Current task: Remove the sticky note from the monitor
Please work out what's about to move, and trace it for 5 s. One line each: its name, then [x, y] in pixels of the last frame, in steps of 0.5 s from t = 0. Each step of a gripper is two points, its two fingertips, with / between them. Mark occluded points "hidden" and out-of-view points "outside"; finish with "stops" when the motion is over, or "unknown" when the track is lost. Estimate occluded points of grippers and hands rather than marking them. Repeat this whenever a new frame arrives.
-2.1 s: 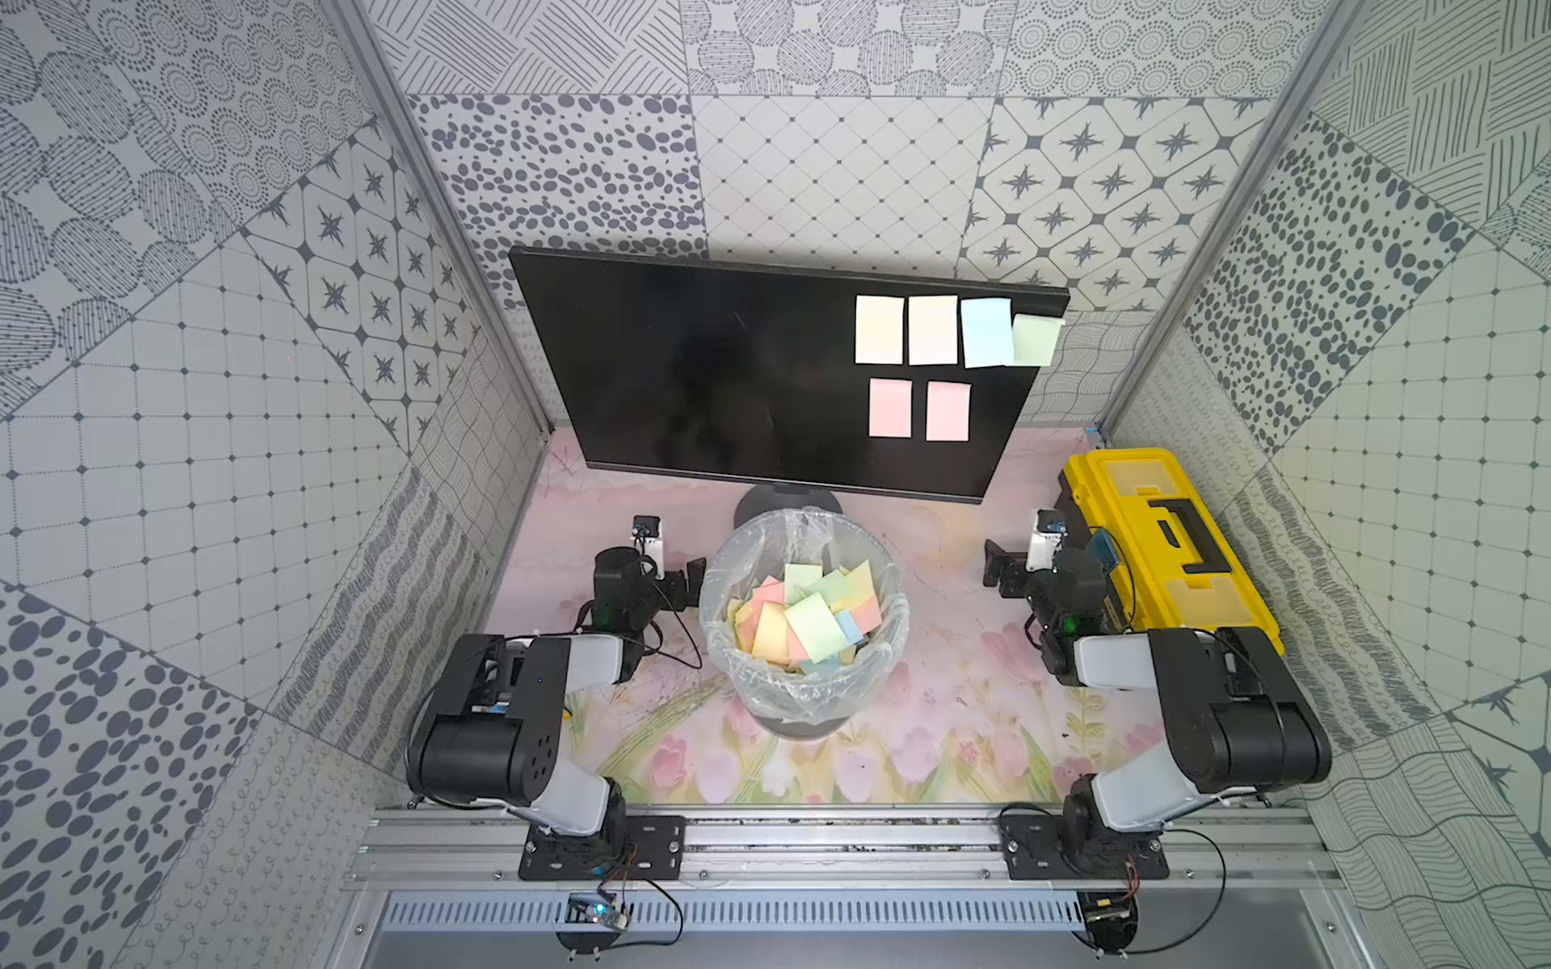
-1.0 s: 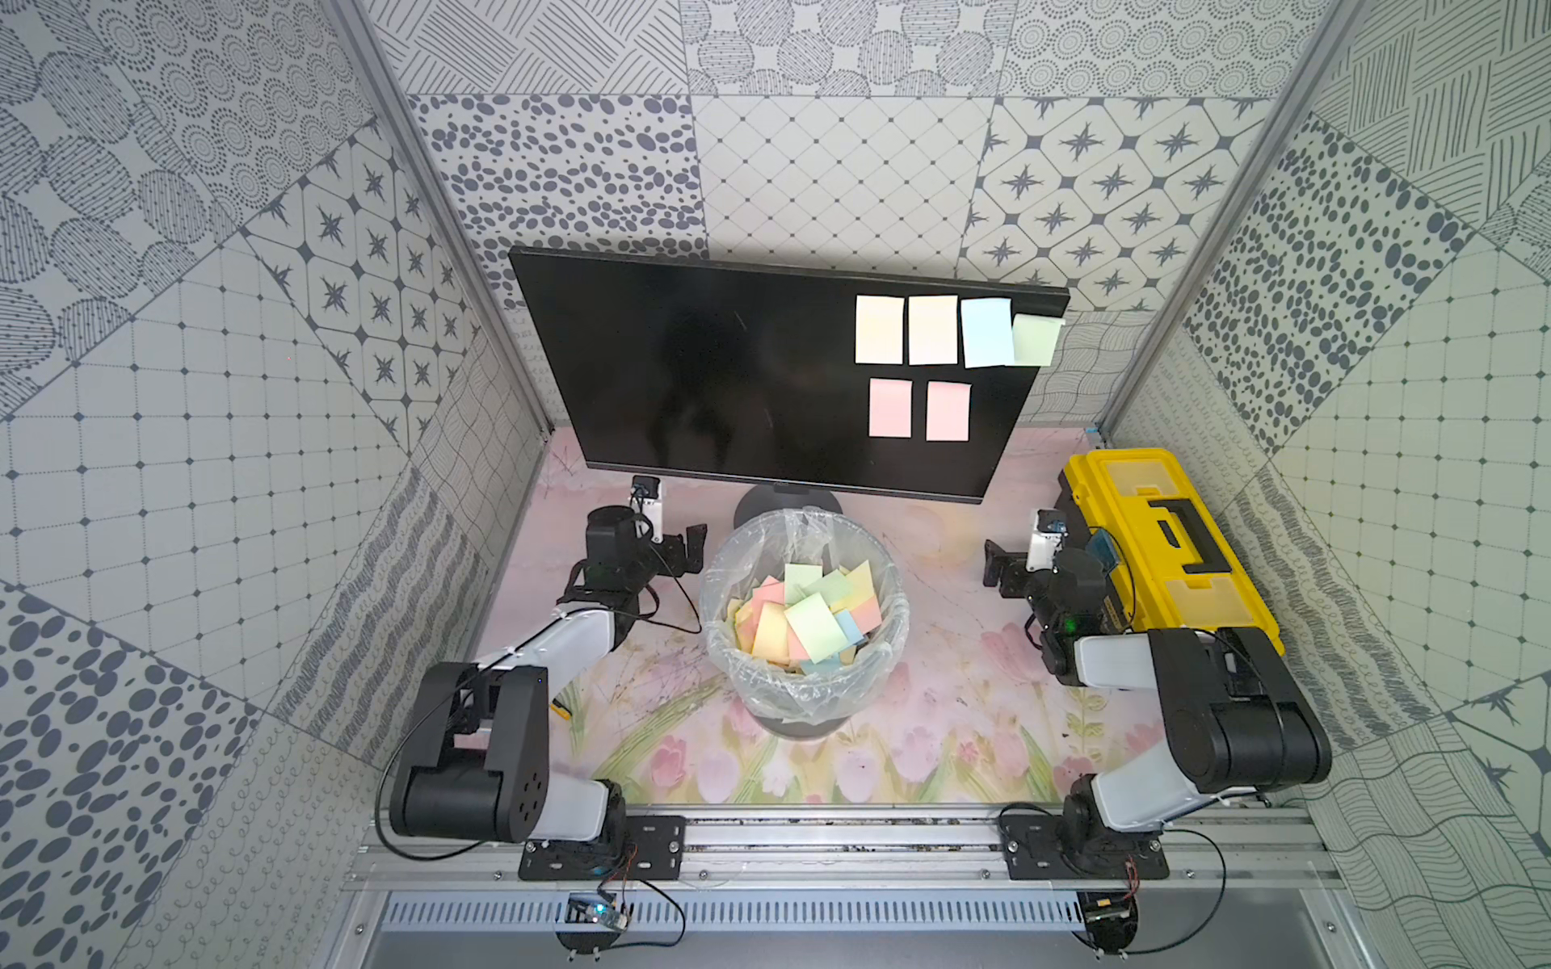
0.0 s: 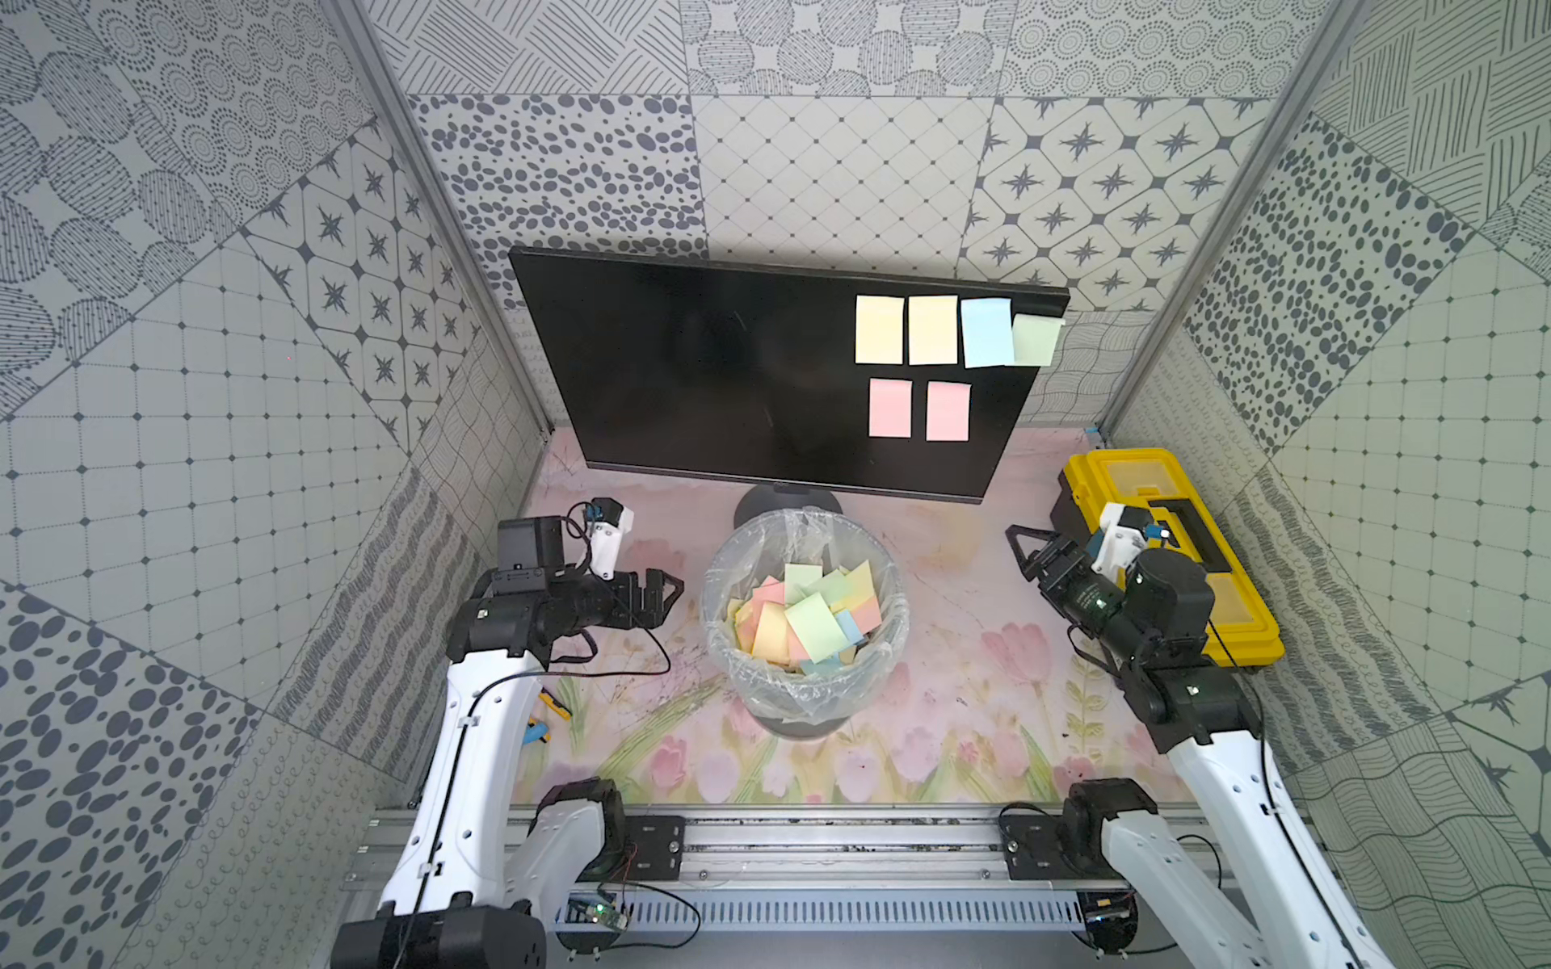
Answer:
pink sticky note: [948, 409] [948, 409] [948, 409] [948, 409] [948, 409] [948, 409] [948, 409] [948, 409] [948, 417] [846, 532] [786, 605]
left gripper: [683, 581]/[676, 594] [691, 596]/[686, 606] [693, 560]/[688, 567] [732, 584]/[727, 594] [737, 586]/[734, 596] stops
right gripper: [1008, 528]/[1020, 567] [950, 468]/[965, 487] [955, 453]/[969, 472] [948, 453]/[962, 470] [943, 434]/[955, 451] [945, 422]/[952, 436] [955, 424]/[957, 434] [960, 424]/[960, 431] [960, 431]/[962, 438] [864, 537]/[865, 544] [824, 577]/[825, 585]

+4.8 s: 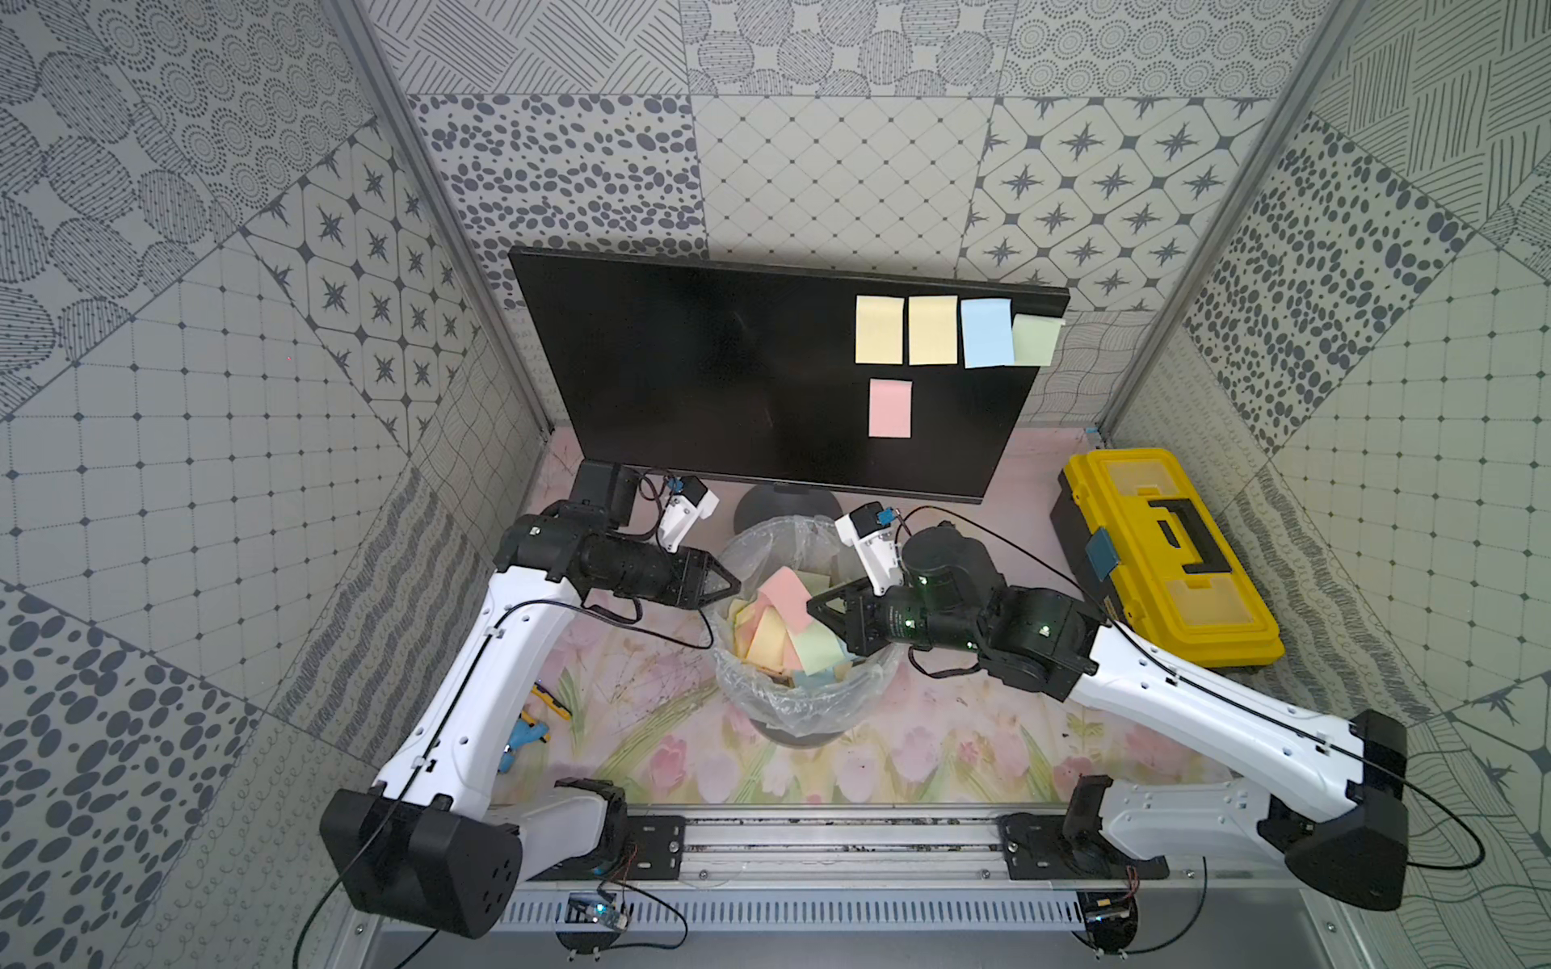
right gripper: [807, 601]/[807, 608] [850, 541]/[852, 551] [893, 482]/[897, 494] [898, 445]/[904, 457] [893, 429]/[900, 441] [897, 426]/[901, 435] [902, 428]/[904, 436] [902, 428]/[904, 436] [893, 433]/[898, 443] stops

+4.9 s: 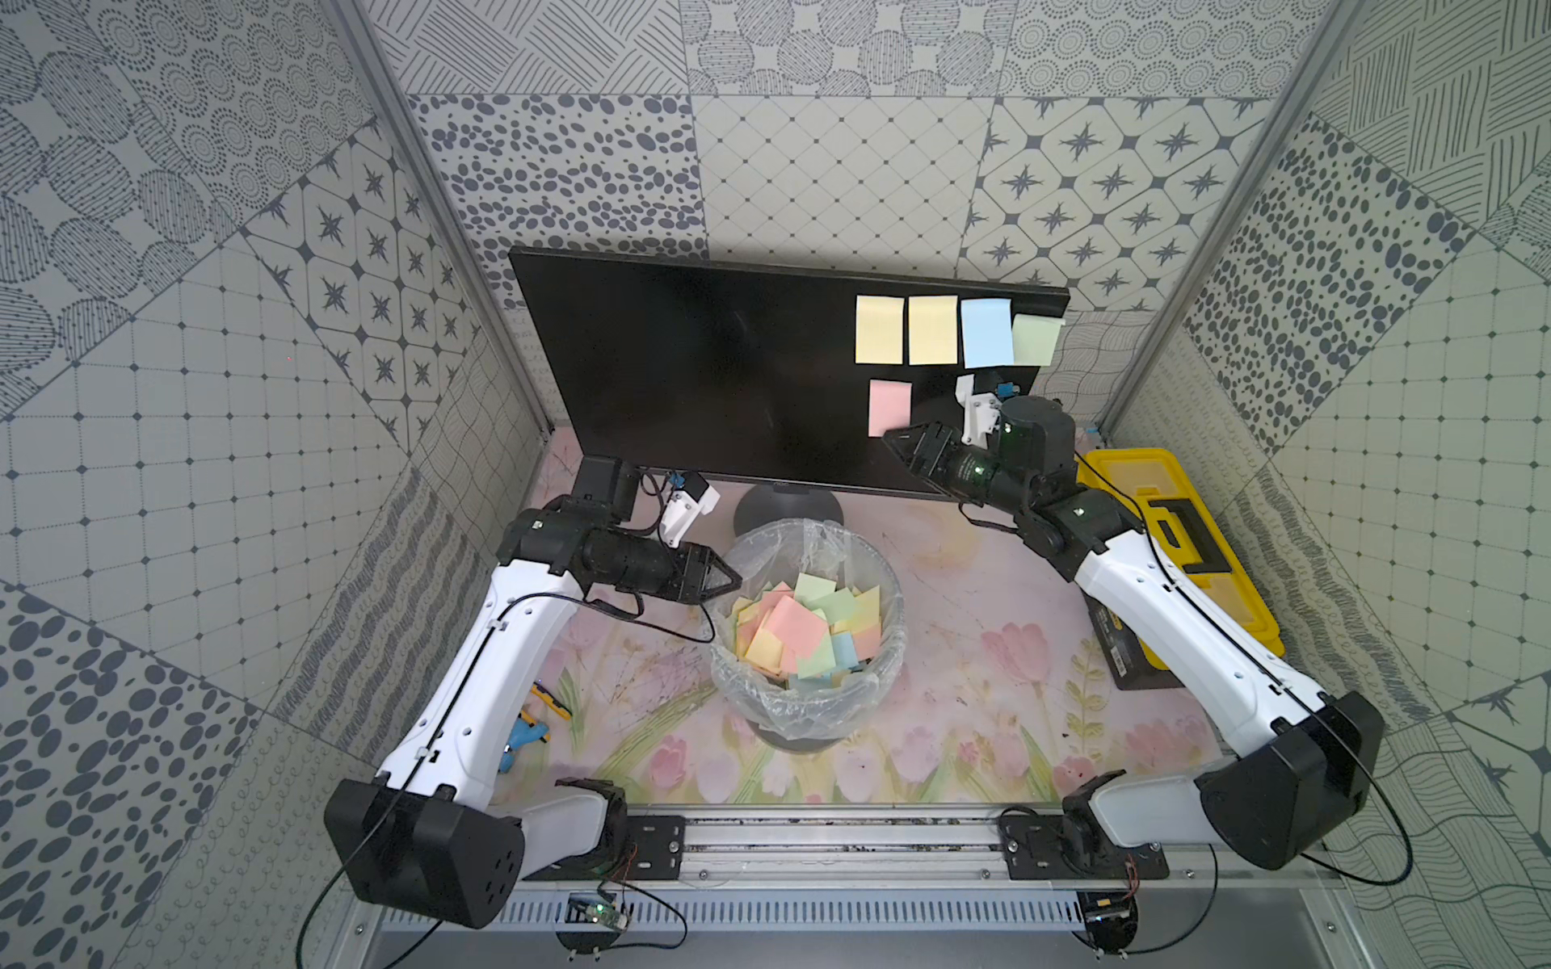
pink sticky note: [889, 407] [889, 407] [889, 407] [897, 401] [880, 425] [823, 536] [800, 593] [788, 632] stops
right gripper: [882, 431]/[889, 443] [882, 424]/[887, 436] [889, 424]/[889, 431] [895, 418]/[897, 423] [879, 442]/[880, 449] [830, 551]/[830, 558] [823, 567]/[825, 576] [828, 555]/[832, 566] [846, 465]/[847, 477] [855, 397]/[851, 409] [863, 372]/[859, 385]

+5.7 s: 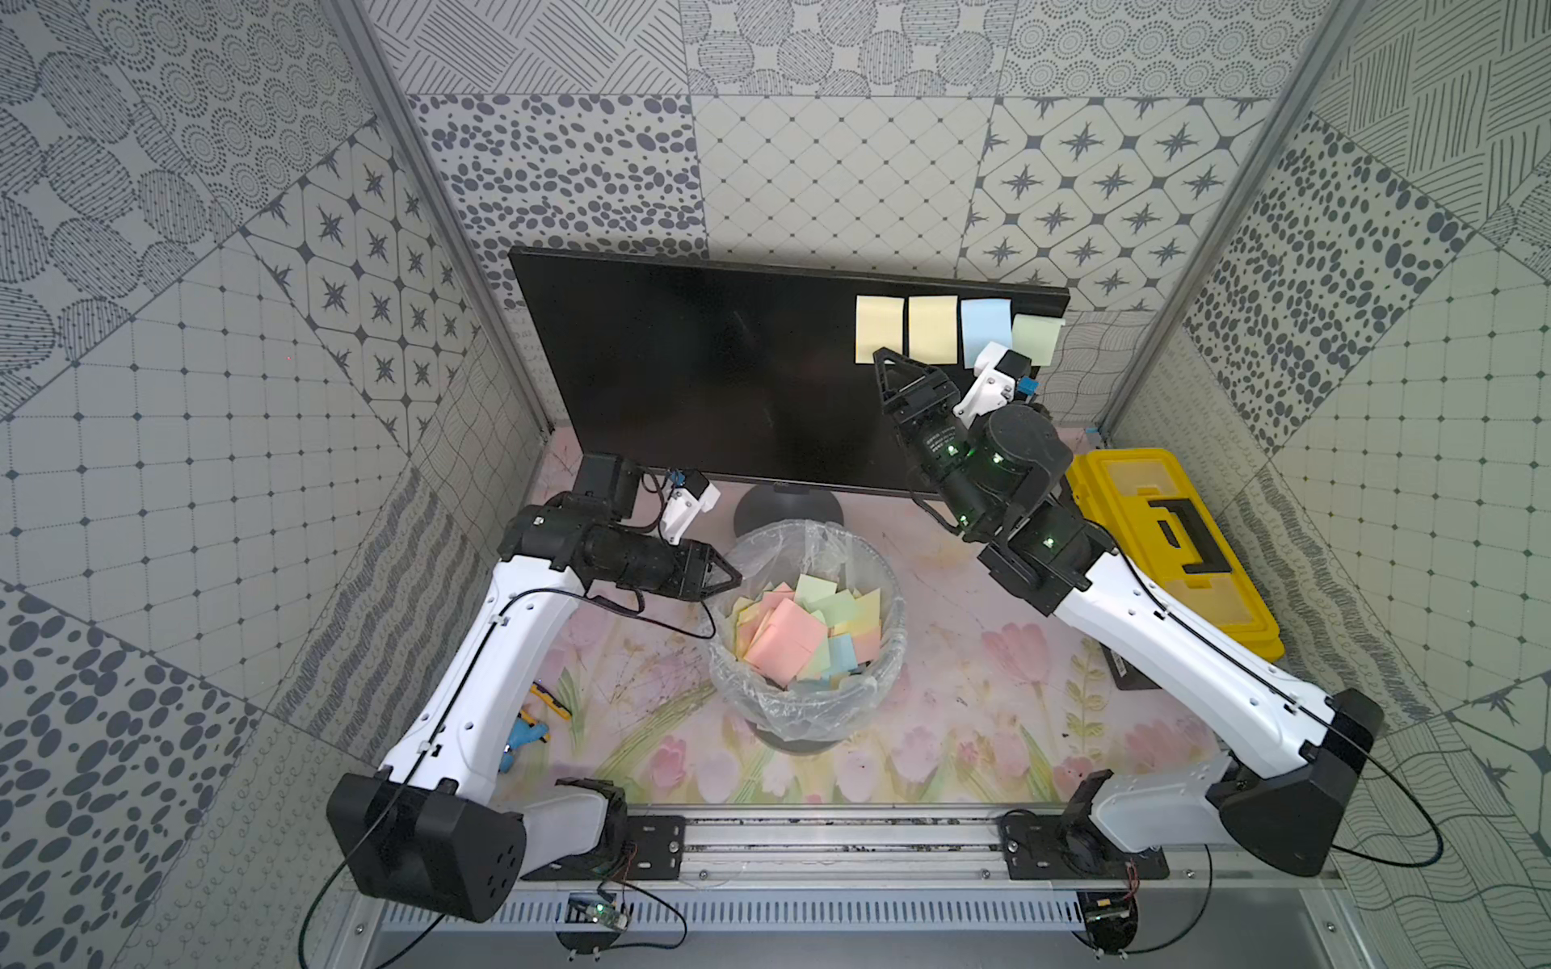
yellow sticky note: [880, 329] [880, 329] [880, 329] [880, 329] [877, 327] [877, 325] [875, 322] [872, 315] [853, 347] [832, 460] [798, 574]
right gripper: [877, 349]/[875, 363] [863, 353]/[861, 365] [866, 346]/[866, 360] [871, 346]/[869, 355] [872, 346]/[868, 354] [870, 342]/[865, 349] [868, 334]/[863, 342] [870, 334]/[865, 342] [854, 366]/[850, 373] [840, 477]/[838, 485] [806, 578]/[806, 586]

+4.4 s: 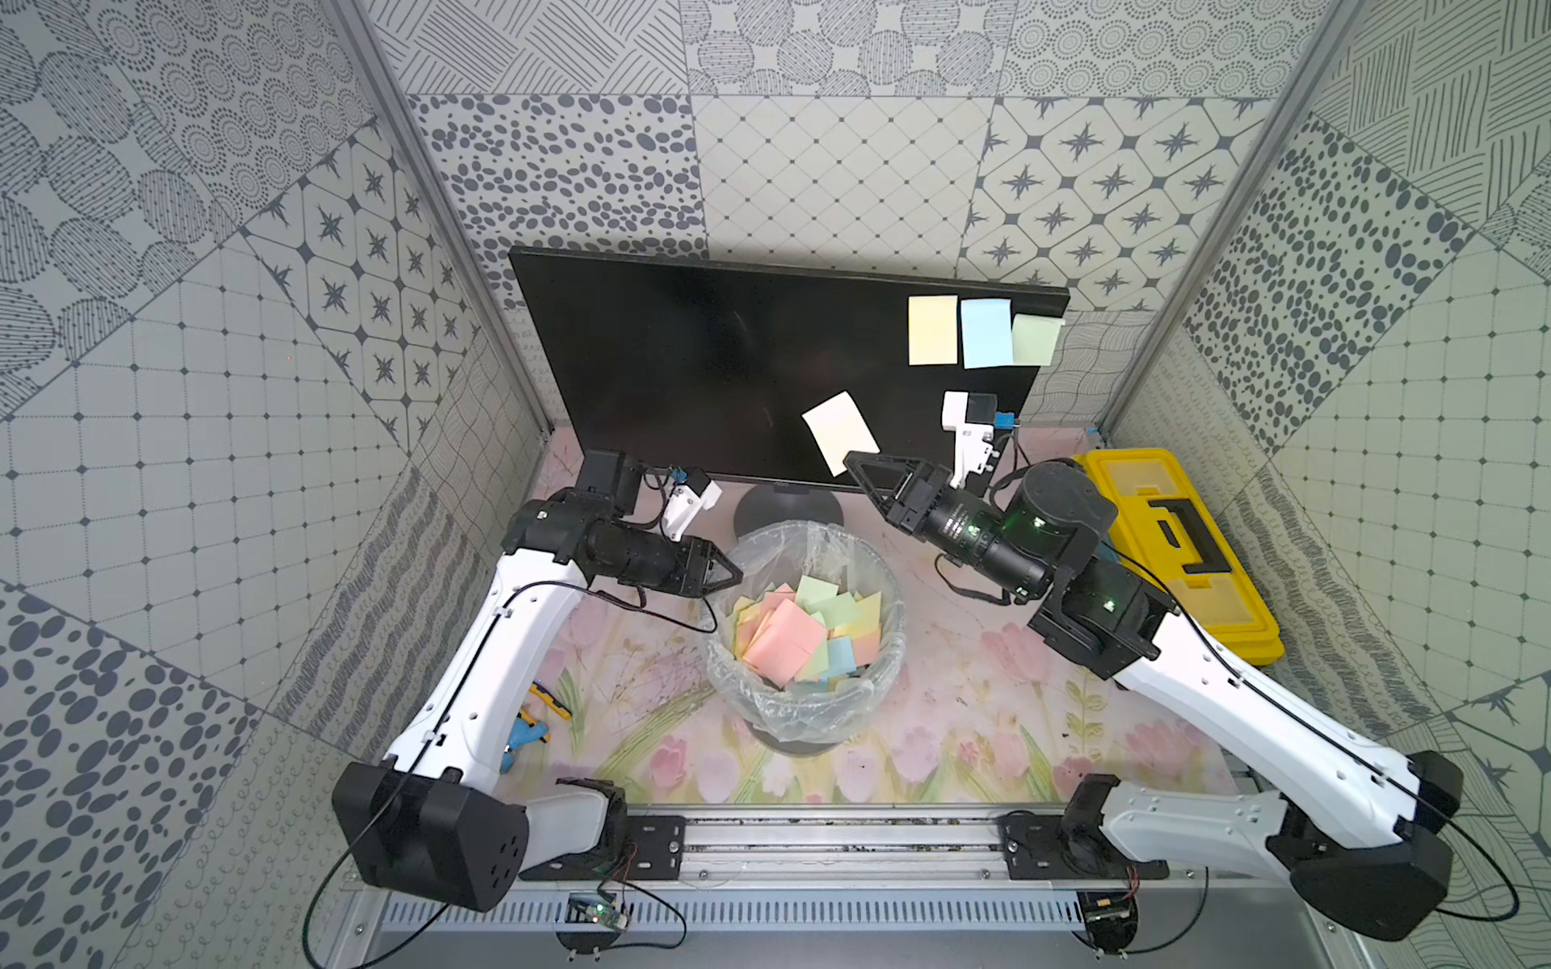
yellow sticky note: [841, 434] [797, 562] [799, 623] [800, 647] stops
right gripper: [848, 453]/[846, 460] [807, 574]/[807, 581] [800, 595]/[804, 606] [841, 551]/[844, 564] [880, 467]/[878, 480] [898, 408]/[893, 420] [915, 373]/[910, 385] [922, 362]/[918, 375] [929, 359]/[924, 371] stops

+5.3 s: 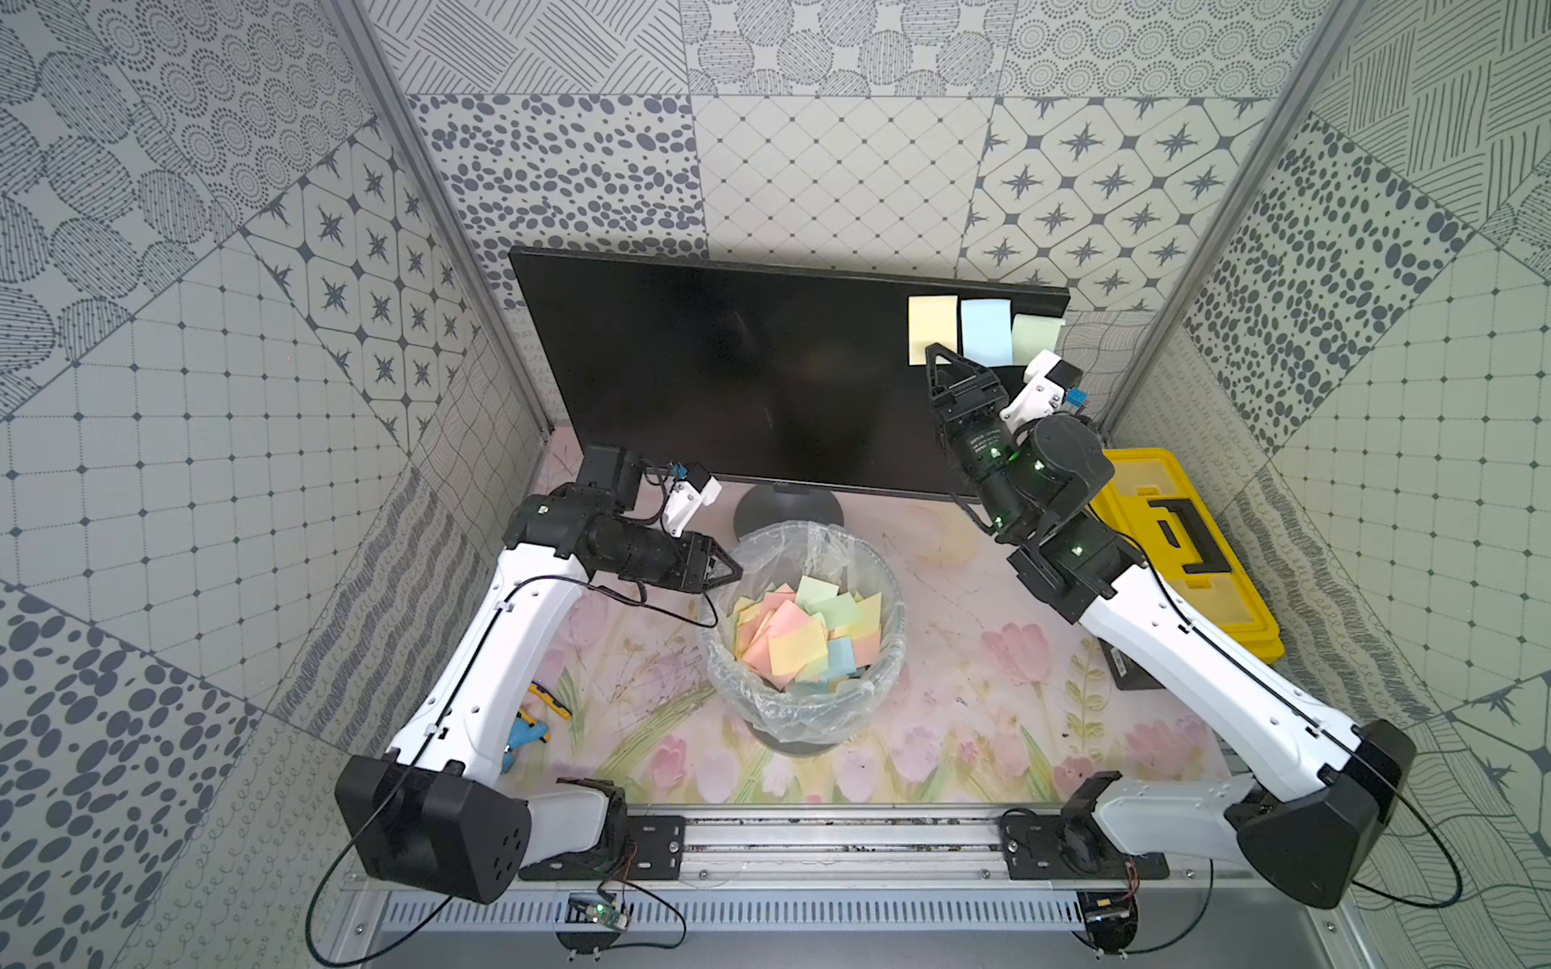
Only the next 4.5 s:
yellow sticky note: [933, 329] [933, 329] [933, 329] [933, 329] [929, 334] [864, 406] [801, 544] [794, 614] [809, 627] [809, 627]
right gripper: [931, 344]/[928, 359] [921, 341]/[918, 354] [917, 340]/[912, 351] [919, 342]/[914, 349] [915, 349]/[910, 356] [856, 426]/[853, 434] [798, 553]/[797, 561] [796, 590]/[798, 599] [819, 564]/[824, 577] [936, 447]/[937, 461]

